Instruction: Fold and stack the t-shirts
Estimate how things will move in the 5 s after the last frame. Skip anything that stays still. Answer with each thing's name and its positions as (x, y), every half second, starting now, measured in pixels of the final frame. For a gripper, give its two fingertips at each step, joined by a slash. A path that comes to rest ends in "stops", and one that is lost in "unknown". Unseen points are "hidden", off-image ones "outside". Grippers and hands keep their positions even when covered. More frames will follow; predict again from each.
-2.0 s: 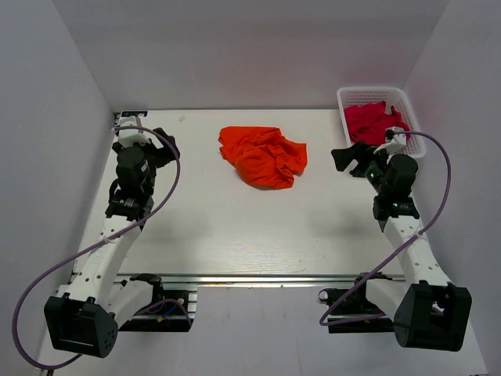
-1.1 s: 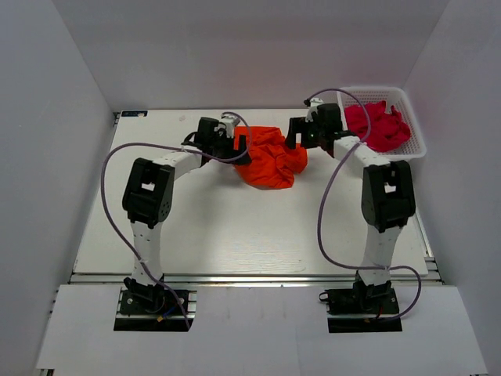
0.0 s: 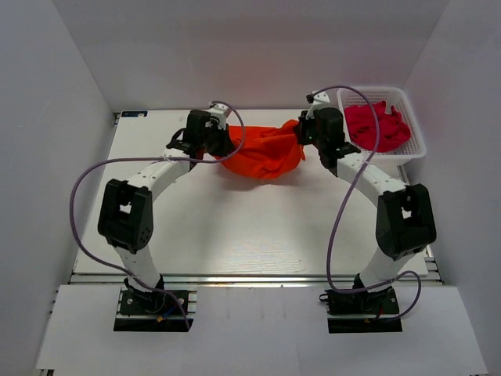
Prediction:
orange t-shirt: (259, 150) (257, 140) (257, 126) (257, 111) (258, 121) (260, 159) (258, 169) (254, 174) stops
robot's left gripper: (233, 147)/(233, 147) (216, 111)/(216, 111) (193, 80)/(193, 80) (147, 47)/(147, 47) (151, 87)/(151, 87) (172, 119)/(172, 119) (195, 164)/(195, 164) (186, 132)/(207, 130) (180, 147)/(203, 148) (186, 161)/(202, 165) (194, 165)/(204, 168)
robot's right gripper: (296, 128)/(296, 128) (304, 107)/(304, 107) (324, 77)/(324, 77) (365, 34)/(365, 34) (367, 68)/(367, 68) (339, 94)/(339, 94) (298, 135)/(298, 135) (292, 126)/(299, 125) (293, 129)/(315, 127) (272, 191)/(292, 185) (259, 220)/(278, 208)

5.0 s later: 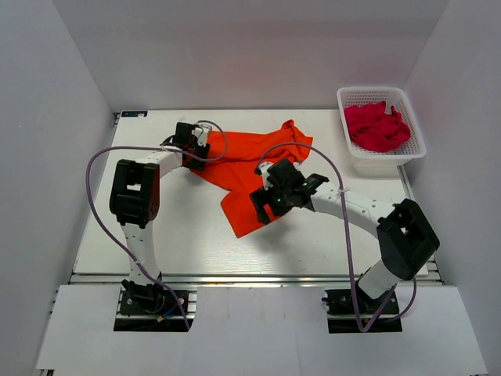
orange t-shirt: (254, 174) (254, 174) (257, 172) (257, 172) (245, 156) (246, 139) (235, 131) (223, 130) (237, 160) (242, 195) (237, 199)
robot's left gripper: (194, 165)/(204, 168) (202, 165)/(202, 165) (201, 164)/(201, 164) (202, 172)/(202, 172) (201, 138)/(201, 138) (166, 88)/(166, 88) (130, 77)/(130, 77) (102, 78)/(102, 78) (110, 92)/(110, 92) (164, 133)/(164, 133) (178, 134)/(178, 134)
robot's right gripper: (259, 220)/(278, 208) (247, 239)/(262, 221) (235, 237)/(246, 219) (251, 230)/(251, 230) (275, 164)/(275, 164) (329, 79)/(329, 79) (353, 39)/(353, 39) (368, 52)/(368, 52) (379, 64)/(379, 64) (330, 117)/(330, 117) (298, 129)/(298, 129)

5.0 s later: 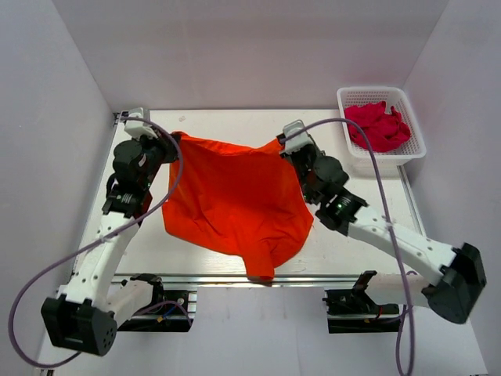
orange t-shirt: (237, 199) (238, 194) (238, 188) (238, 188) (239, 188) (243, 186) (261, 184) (261, 184) (261, 185) (254, 193) (254, 193)
robot's left gripper: (178, 134)/(178, 134) (186, 125)/(186, 125) (191, 121)/(209, 117) (166, 130)/(190, 124) (151, 183)/(174, 171) (152, 197)/(173, 184) (159, 206)/(177, 194) (178, 204)/(178, 204) (168, 212)/(168, 212) (156, 248)/(157, 247) (149, 248)/(163, 230)
robot's right gripper: (298, 129)/(298, 129) (298, 118)/(298, 118) (292, 115)/(301, 111) (276, 133)/(298, 125) (269, 195)/(290, 190) (281, 197)/(302, 197) (303, 187)/(325, 191) (303, 188)/(326, 192) (305, 192)/(328, 196) (306, 194)/(328, 199) (302, 192)/(325, 193)

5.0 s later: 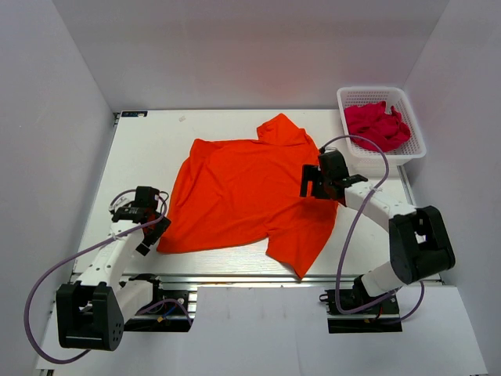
orange t-shirt: (254, 193) (254, 193) (255, 186) (256, 176) (256, 175) (256, 175) (255, 175) (252, 175) (262, 179) stops
robot's left gripper: (148, 248)/(163, 231) (176, 205)/(195, 194) (188, 181)/(208, 172) (185, 173)/(205, 165) (172, 143)/(188, 137) (173, 154)/(185, 151) (177, 154)/(177, 154) (173, 137)/(173, 137) (236, 159)/(236, 159) (245, 179)/(266, 186) (226, 175)/(241, 176)
robot's right gripper: (302, 192)/(325, 193) (303, 202)/(326, 203) (303, 194)/(326, 197) (309, 181)/(332, 181) (298, 165)/(321, 161) (295, 161)/(317, 156) (295, 164)/(318, 160) (295, 169)/(318, 165) (294, 176)/(315, 173) stops

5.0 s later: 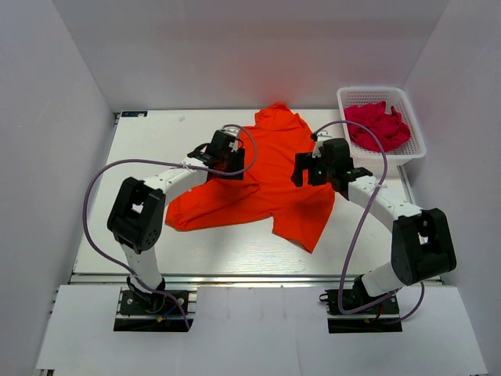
orange t-shirt: (265, 179) (265, 179) (265, 179) (265, 179) (263, 179) (258, 177) (255, 176) (250, 171) (246, 167) stops
robot's left gripper: (227, 174)/(242, 175) (224, 184)/(239, 183) (224, 184)/(237, 183) (230, 185)/(230, 185) (227, 170)/(227, 170) (197, 139)/(197, 139) (185, 129)/(185, 129) (165, 117)/(165, 117) (149, 117)/(169, 117) (165, 159)/(181, 156) (179, 178)/(188, 176)
robot's right gripper: (292, 178)/(314, 175) (293, 180)/(314, 177) (293, 181)/(314, 178) (292, 182)/(314, 179) (292, 182)/(313, 179) (292, 182)/(314, 179) (292, 186)/(313, 183) (292, 189)/(312, 187) (290, 187)/(311, 185) (288, 186)/(309, 184) (284, 195)/(303, 193)

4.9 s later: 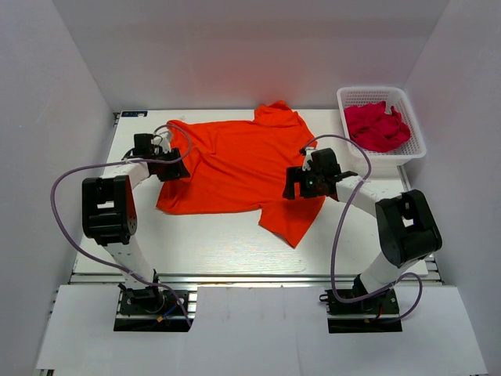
orange t-shirt: (246, 167) (246, 167) (246, 167) (244, 167) (243, 168) (243, 168) (243, 168) (240, 175) stops
robot's left gripper: (179, 177)/(189, 175) (175, 185)/(185, 182) (180, 182)/(180, 182) (161, 184)/(161, 184) (145, 194)/(166, 182) (155, 215)/(166, 206) (157, 210)/(157, 210) (156, 232)/(156, 232) (154, 233)/(154, 233) (155, 230)/(155, 230) (156, 228)/(156, 228)
robot's right gripper: (284, 195)/(303, 193) (283, 197)/(303, 196) (284, 198)/(303, 196) (284, 197)/(305, 196) (286, 197)/(307, 195) (290, 201)/(311, 200) (291, 206)/(312, 206) (292, 210)/(313, 210) (290, 224)/(311, 221) (284, 253)/(304, 248) (298, 244)/(298, 244)

